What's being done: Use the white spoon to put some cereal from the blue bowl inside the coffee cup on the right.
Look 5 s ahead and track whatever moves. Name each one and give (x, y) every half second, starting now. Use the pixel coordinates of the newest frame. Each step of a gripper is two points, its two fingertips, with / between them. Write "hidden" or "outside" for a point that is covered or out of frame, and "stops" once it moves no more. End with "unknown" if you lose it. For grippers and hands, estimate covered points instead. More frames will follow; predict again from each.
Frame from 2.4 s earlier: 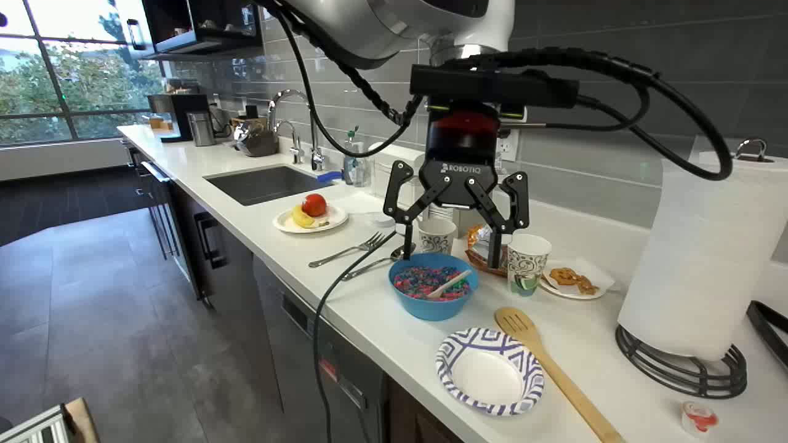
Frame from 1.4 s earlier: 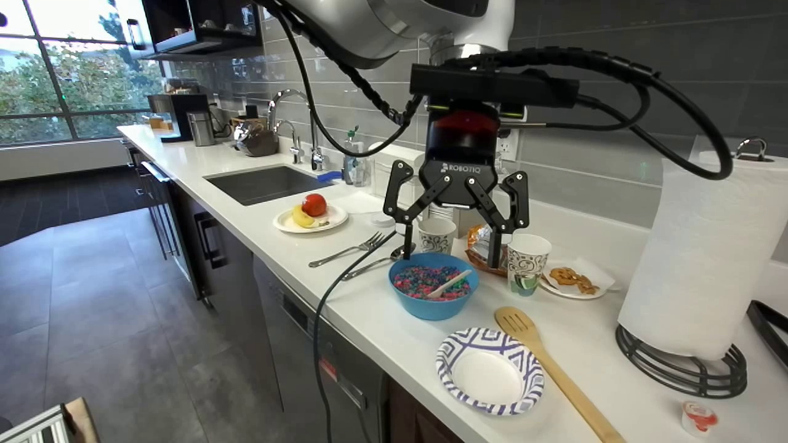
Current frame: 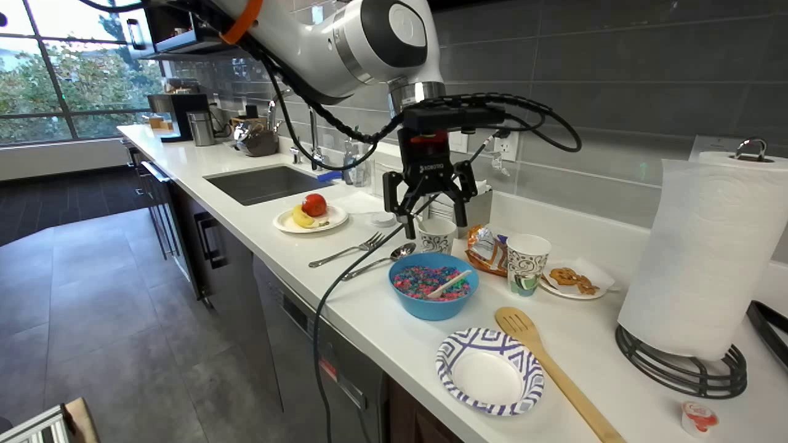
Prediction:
gripper: (459, 226)/(413, 238) (459, 232)/(413, 242) (459, 254)/(415, 265) (469, 262)/(427, 274) (467, 282)/(442, 289) (467, 284)/(447, 289) (460, 283)/(454, 284) (462, 281)/(456, 282) (462, 288)/(456, 289) (465, 286)/(459, 287) (468, 284)/(462, 285)

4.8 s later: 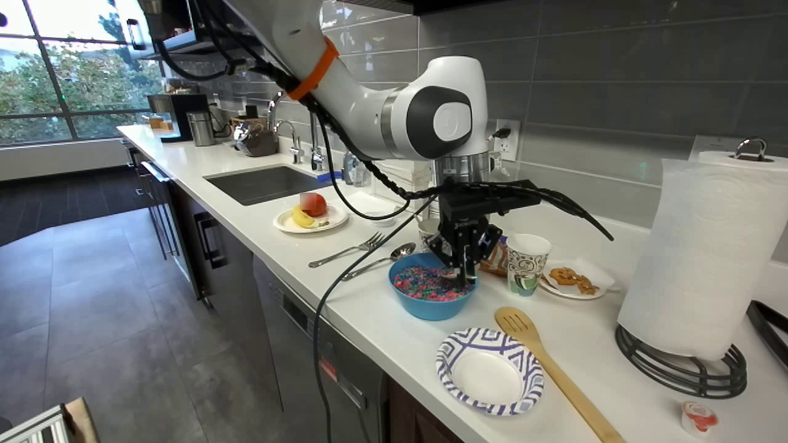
white plastic spoon: (458, 276) (458, 273) (457, 268) (447, 243) (439, 217) (440, 211) (460, 216) (485, 223) (500, 225) (506, 227) (518, 235)
gripper: (469, 281)/(463, 282) (463, 288)/(456, 290) (467, 281)/(461, 283) (456, 251)/(449, 253) (449, 220)/(443, 221) (443, 215)/(437, 215) (464, 224)/(457, 223) (492, 226)/(484, 224) (501, 227)/(494, 225) (509, 227)/(502, 225) (522, 239)/(514, 237)

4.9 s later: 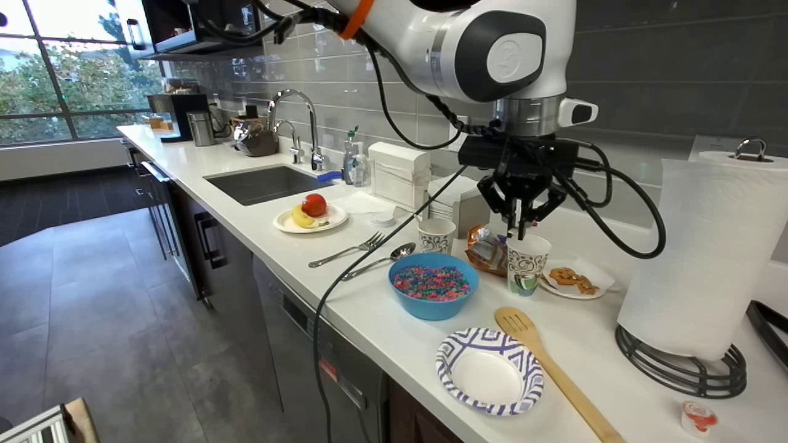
white plastic spoon: (517, 234) (522, 238) (527, 242) (532, 242) (536, 239) (529, 235) (523, 230) (516, 231) (509, 235) (502, 239) (437, 242)
gripper: (520, 236)/(512, 234) (525, 242)/(517, 241) (531, 248)/(524, 248) (535, 246)/(528, 246) (538, 242)/(531, 244) (521, 236)/(515, 239) (515, 232)/(510, 236) (505, 235)/(500, 239) (563, 227)/(554, 228) (514, 240)/(505, 240) (435, 237)/(428, 236)

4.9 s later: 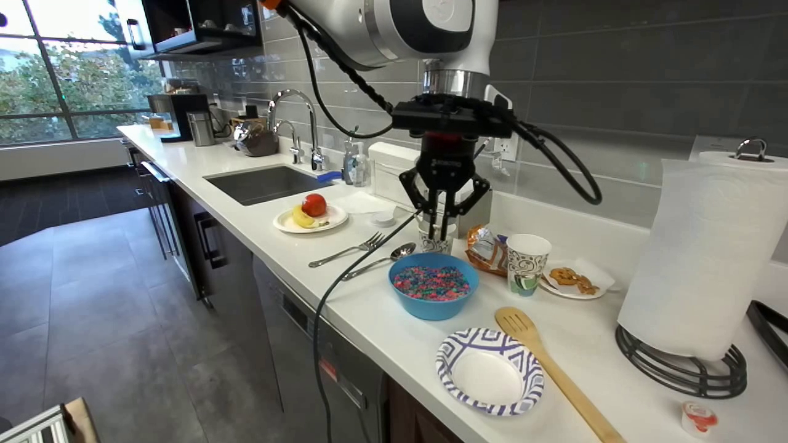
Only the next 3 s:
white plastic spoon: (437, 239) (435, 250) (425, 276) (413, 286) stops
gripper: (443, 238)/(435, 237) (437, 248)/(429, 246) (429, 278)/(421, 277) (413, 292)/(406, 291) (411, 286)/(396, 283) (416, 260)/(374, 246) (418, 227)/(367, 205)

